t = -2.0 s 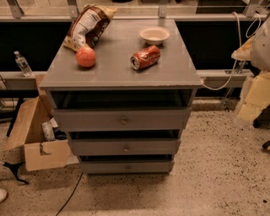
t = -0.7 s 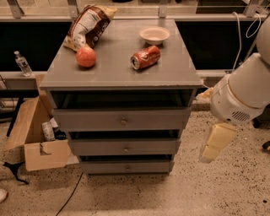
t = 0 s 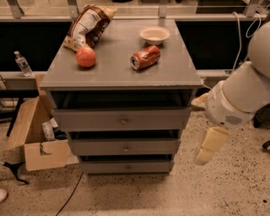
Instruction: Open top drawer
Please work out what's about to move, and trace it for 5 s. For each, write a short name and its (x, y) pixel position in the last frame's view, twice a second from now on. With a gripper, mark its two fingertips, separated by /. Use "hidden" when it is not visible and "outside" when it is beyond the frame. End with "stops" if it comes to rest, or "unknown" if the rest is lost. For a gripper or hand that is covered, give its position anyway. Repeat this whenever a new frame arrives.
robot gripper with yellow fingers: (192, 103)/(199, 163) (172, 111)/(177, 164) (162, 112)/(167, 161) (157, 109)/(164, 155) (151, 105)/(160, 150) (151, 102)/(160, 144) (151, 102)/(161, 144) (157, 101)/(166, 141) (159, 101)/(167, 138) (164, 109)/(168, 131) (168, 117)/(170, 124)

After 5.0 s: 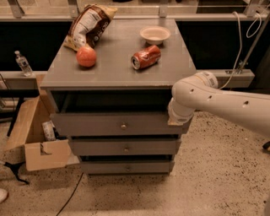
grey wooden drawer with knob: (122, 111) (122, 113) (121, 114) (121, 114) (121, 114) (121, 114) (121, 114) (121, 114) (121, 114) (121, 116) (121, 121)
robot gripper with yellow fingers: (168, 117)/(170, 124) (169, 118)/(170, 125) (169, 119)/(170, 125) (169, 118)/(170, 126) (169, 112)/(172, 135) (168, 107)/(174, 145) (165, 105)/(174, 147) (160, 109)/(171, 146) (155, 113)/(169, 144) (157, 119)/(166, 138) (161, 128)/(166, 139)

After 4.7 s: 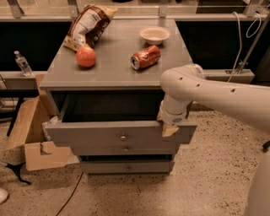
grey wooden drawer with knob: (121, 118) (121, 122) (121, 123) (121, 123) (121, 124) (121, 126) (121, 126) (121, 126) (121, 127) (120, 133) (120, 140)
robot gripper with yellow fingers: (158, 123)/(165, 135) (162, 130)/(166, 141) (163, 132)/(167, 143) (163, 132)/(167, 144) (164, 132)/(171, 150) (164, 130)/(175, 158) (162, 122)/(178, 163) (164, 128)/(180, 171) (167, 134)/(179, 179) (170, 149)/(176, 172) (173, 162)/(177, 174)

